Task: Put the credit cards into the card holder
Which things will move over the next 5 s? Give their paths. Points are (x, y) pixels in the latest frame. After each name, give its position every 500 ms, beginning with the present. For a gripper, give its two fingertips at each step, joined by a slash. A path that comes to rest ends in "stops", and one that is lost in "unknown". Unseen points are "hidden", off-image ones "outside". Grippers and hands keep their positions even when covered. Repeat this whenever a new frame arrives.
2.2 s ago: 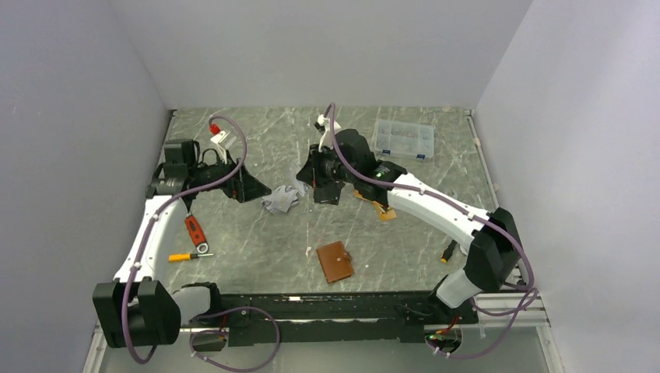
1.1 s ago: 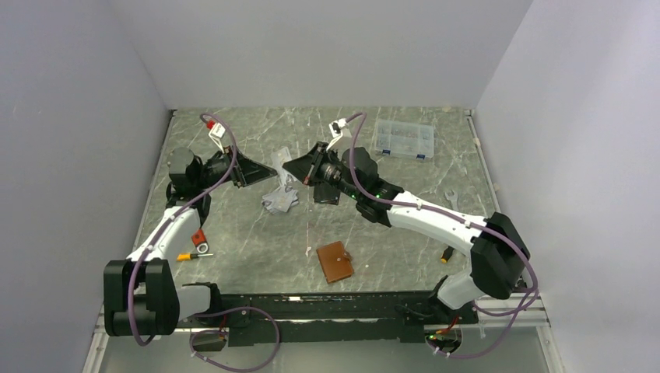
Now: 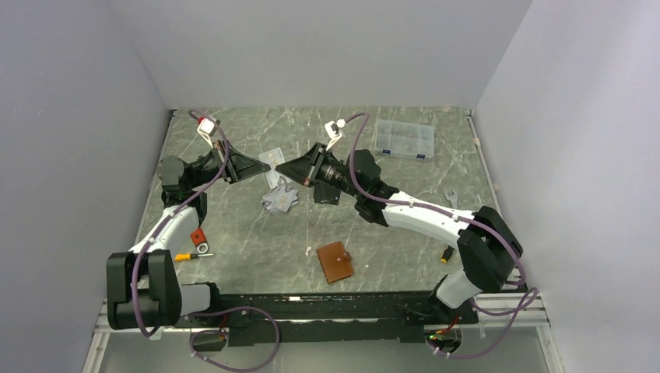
brown leather card holder: (335, 262) (335, 262) (335, 262) (335, 262) (335, 262) (335, 262) (335, 262) (333, 263) (336, 257) (338, 251) (340, 247)
silver credit card: (273, 165) (273, 165) (273, 166) (295, 186) (337, 231) (357, 259) (360, 262) stops
robot's left gripper: (268, 166)/(268, 166) (267, 165)/(267, 165) (269, 167)/(269, 167) (273, 169)/(272, 169) (306, 223)/(314, 227) (317, 243)/(323, 254) (323, 233)/(329, 255) (326, 250)/(326, 251) (338, 233)/(338, 233) (337, 214)/(340, 235) (338, 230)/(345, 256)
robot's right gripper: (276, 167)/(277, 167) (276, 169)/(277, 169) (275, 165)/(276, 165) (284, 170)/(284, 170) (339, 237)/(340, 237) (358, 246)/(358, 246) (359, 250)/(359, 250) (359, 251)/(359, 251) (367, 253)/(367, 253) stops

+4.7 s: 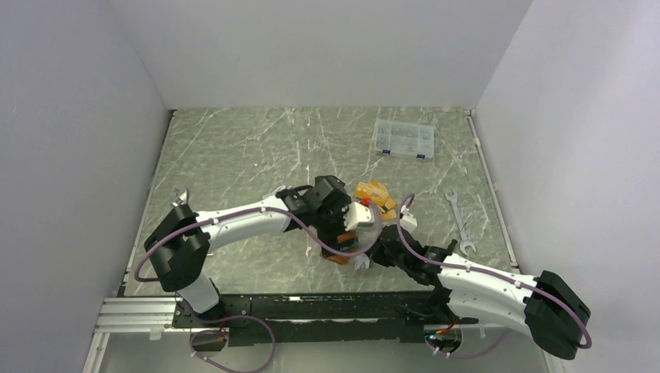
brown leather card holder: (339, 248) (341, 246) (341, 245) (341, 243) (348, 235) (348, 227) (348, 223) (347, 226) (345, 230) (338, 230) (336, 229)
silver credit card: (362, 260) (364, 259) (365, 259) (365, 259) (365, 257) (366, 256) (367, 256) (370, 257) (369, 257) (363, 242) (353, 233)
robot's left gripper: (338, 225)/(342, 252) (343, 230)/(350, 256) (347, 232)/(354, 259) (346, 230)/(352, 251) (342, 218)/(347, 238) (326, 202)/(332, 216) (328, 206)/(331, 211) (328, 223)/(328, 223) (327, 223)/(327, 223) (322, 225)/(322, 225) (320, 224)/(320, 224)
robot's right gripper: (366, 249)/(367, 249) (371, 250)/(371, 250) (371, 250)/(371, 251) (372, 251)/(372, 251) (371, 251)/(371, 251) (371, 250)/(371, 250) (372, 250)/(372, 250) (375, 250)/(375, 250) (373, 248)/(373, 248) (364, 234)/(364, 234) (353, 226)/(353, 226)

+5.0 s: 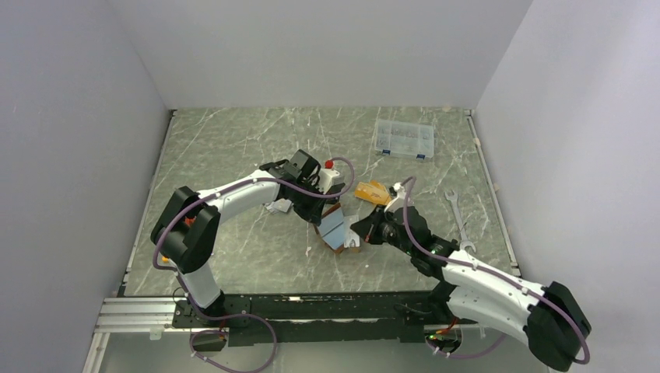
brown leather card holder: (336, 229) (337, 229) (338, 229) (338, 231) (339, 232) (340, 234) (340, 236) (341, 239) stops
silver credit card: (352, 232) (345, 239) (345, 250) (357, 255) (356, 255) (355, 254) (355, 254) (358, 257) (360, 261) stops
robot's right gripper: (352, 225)/(352, 225) (342, 232)/(342, 232) (344, 243)/(344, 243) (356, 249)/(357, 249) (357, 252)/(357, 252) (356, 251)/(356, 251) (354, 245)/(354, 245) (358, 245)/(358, 245) (360, 256)/(361, 256) stops

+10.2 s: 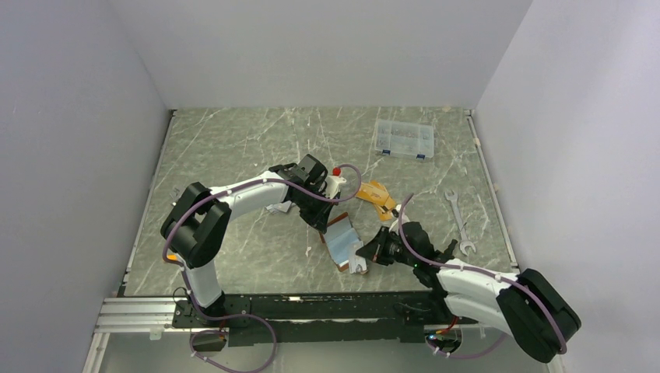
silver credit card: (357, 258) (357, 255) (353, 249) (349, 248) (347, 250) (347, 254) (347, 238) (338, 224) (336, 233) (336, 238) (337, 242)
robot's left gripper: (326, 232)/(326, 232) (326, 232)/(326, 232) (326, 236)/(329, 239) (319, 235)/(325, 239) (325, 229)/(331, 230) (330, 226)/(330, 227) (324, 237)/(324, 237) (321, 216)/(321, 216) (316, 225)/(316, 225) stops
robot's right gripper: (357, 251)/(358, 251) (359, 248)/(359, 248) (351, 237)/(351, 237) (347, 241)/(347, 241) (345, 244)/(345, 244) (345, 247)/(345, 247) (350, 236)/(350, 236) (336, 218)/(336, 218) (338, 226)/(338, 226) (337, 232)/(338, 232) (335, 234)/(335, 234)

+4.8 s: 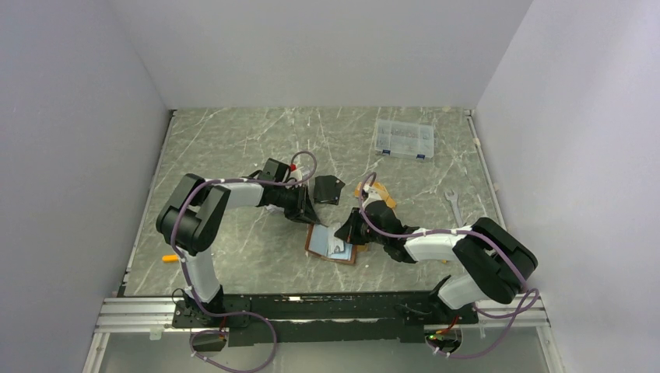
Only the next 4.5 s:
robot's left gripper: (318, 223)/(319, 222) (319, 228)/(321, 228) (318, 234)/(320, 234) (315, 238)/(320, 238) (319, 240)/(320, 240) (319, 234)/(319, 234) stops

